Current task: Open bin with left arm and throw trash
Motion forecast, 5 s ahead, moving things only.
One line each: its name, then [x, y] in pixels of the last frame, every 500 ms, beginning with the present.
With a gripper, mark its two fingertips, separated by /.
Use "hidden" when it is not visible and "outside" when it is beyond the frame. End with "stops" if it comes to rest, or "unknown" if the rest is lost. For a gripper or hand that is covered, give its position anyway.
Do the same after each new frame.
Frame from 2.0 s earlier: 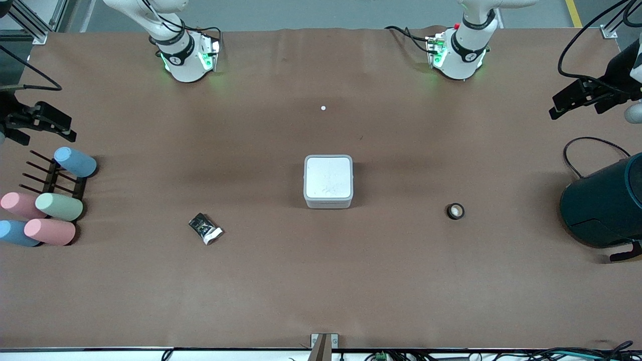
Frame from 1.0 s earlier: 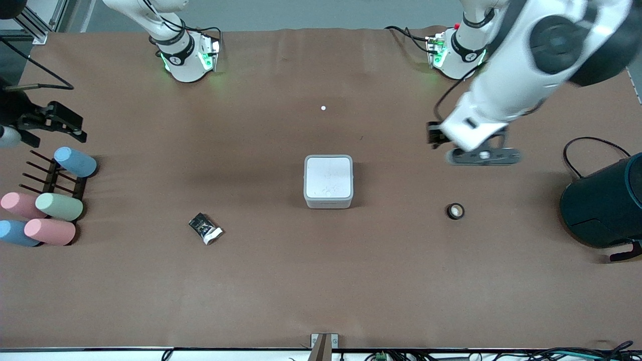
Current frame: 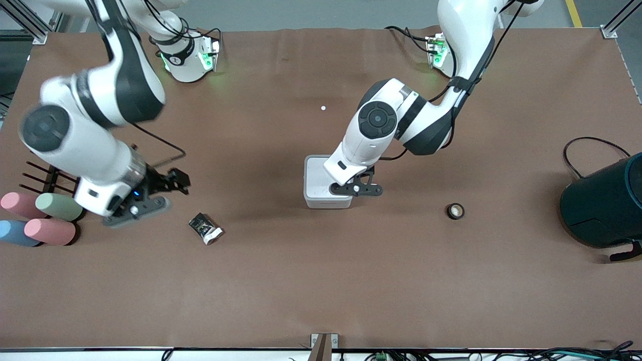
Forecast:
small white wrapper: [213, 236] [213, 236] [213, 236] [213, 236] [213, 236] [213, 236] [216, 235] [237, 226] [266, 213] [307, 194] [335, 185]
robot's left gripper: [344, 177]/[345, 177] [336, 188]/[336, 188] [334, 191]/[334, 191] [329, 194]/[329, 194] [325, 194]/[326, 194] [339, 188]/[340, 188] [389, 178]/[410, 176] [429, 179]/[464, 177] [455, 197]/[488, 196] [456, 201]/[484, 202] [454, 209]/[482, 210]
robot's right gripper: [150, 202]/[184, 190] [173, 226]/[203, 213] [176, 240]/[204, 225] [185, 247]/[209, 230] [197, 246]/[217, 231] [203, 245]/[218, 233] [210, 241]/[214, 237] [218, 242]/[220, 240] [249, 226]/[251, 225] [317, 182]/[320, 182] [321, 181]/[330, 179]

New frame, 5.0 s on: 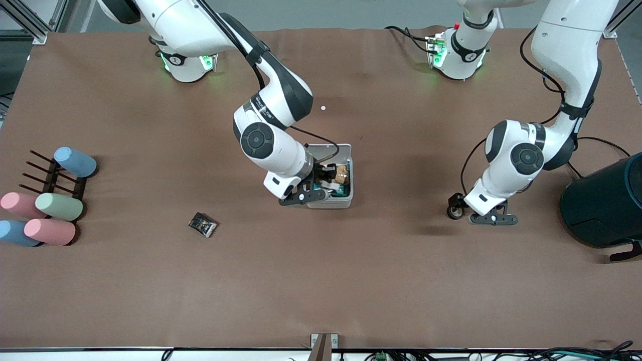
black packet: [204, 226] hidden hidden hidden [204, 226] [204, 226] [206, 222] [221, 211] [249, 205] stops
black tape roll: [455, 211] hidden hidden hidden [453, 211] [445, 206] [428, 198] [406, 192] [403, 191] [401, 191] [383, 186]
robot's left gripper: [454, 209]/[482, 210] [444, 218]/[470, 219] [440, 217]/[466, 217] [442, 216]/[467, 217] [448, 214]/[464, 214] [441, 210]/[456, 211] [425, 200]/[442, 199] [405, 194]/[422, 192] [402, 194]/[420, 192] stops
robot's right gripper: [320, 181]/[330, 179] [291, 194]/[311, 189] [207, 230]/[226, 217] [205, 245]/[225, 225] [191, 247]/[209, 225] [199, 237]/[213, 218] [205, 226]/[209, 220] [224, 219]/[228, 215] [251, 214]/[255, 210] stops

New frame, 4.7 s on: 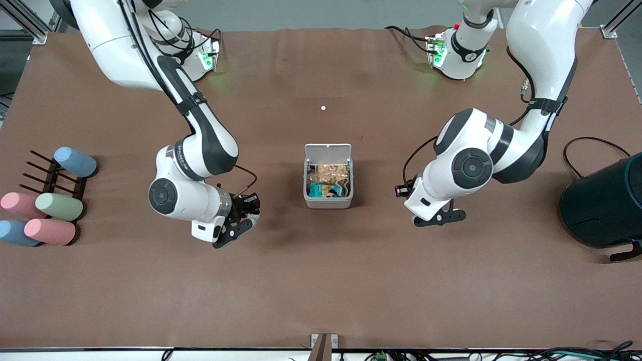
black packet: [251, 206] [251, 206] [251, 205] [255, 204] [260, 202] [289, 188] [321, 169] [322, 170] [317, 175] stops
black tape roll: [401, 191] [370, 183] [342, 178] [331, 179] [323, 180] [333, 179] stops
robot's left gripper: [402, 193]/[419, 191] [393, 191]/[410, 188] [342, 178]/[358, 173] [324, 179]/[339, 174] [317, 184]/[343, 174] [350, 190]/[379, 178] [429, 176]/[463, 168] [465, 152]/[502, 147] [489, 133]/[528, 131] [516, 133]/[555, 131] [536, 121]/[577, 118]
robot's right gripper: [253, 213]/[258, 210] [253, 213]/[258, 210] [254, 213]/[258, 210] [258, 211]/[263, 208] [260, 210]/[265, 207] [289, 195]/[295, 193] [323, 171]/[329, 170] [316, 176]/[328, 174] [306, 179]/[332, 175] [270, 204]/[299, 199] [186, 216]/[216, 209]

